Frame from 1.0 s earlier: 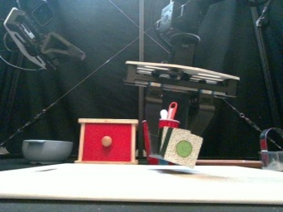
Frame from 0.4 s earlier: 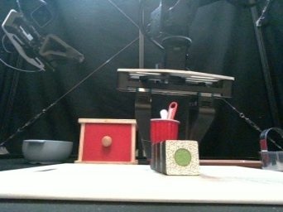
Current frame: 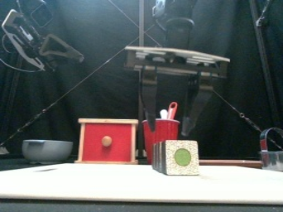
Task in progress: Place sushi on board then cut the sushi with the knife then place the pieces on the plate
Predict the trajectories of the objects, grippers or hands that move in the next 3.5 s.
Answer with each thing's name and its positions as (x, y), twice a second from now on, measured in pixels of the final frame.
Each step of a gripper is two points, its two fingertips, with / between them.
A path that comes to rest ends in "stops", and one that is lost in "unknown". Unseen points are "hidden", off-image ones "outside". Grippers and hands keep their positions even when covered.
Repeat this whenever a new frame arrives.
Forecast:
left gripper: (83, 58)/(81, 62) (83, 58)/(81, 62) (84, 58)/(82, 62) (82, 62)/(80, 67) (80, 67)/(77, 71) (78, 70)/(76, 74) (78, 71)/(75, 75) (77, 72)/(75, 76)
right gripper: (153, 131)/(184, 136) (155, 83)/(172, 89) (167, 78)/(177, 85) (167, 89)/(176, 93) (167, 99)/(176, 101) (168, 106)/(175, 107) (168, 109)/(173, 109) (168, 112)/(172, 111)

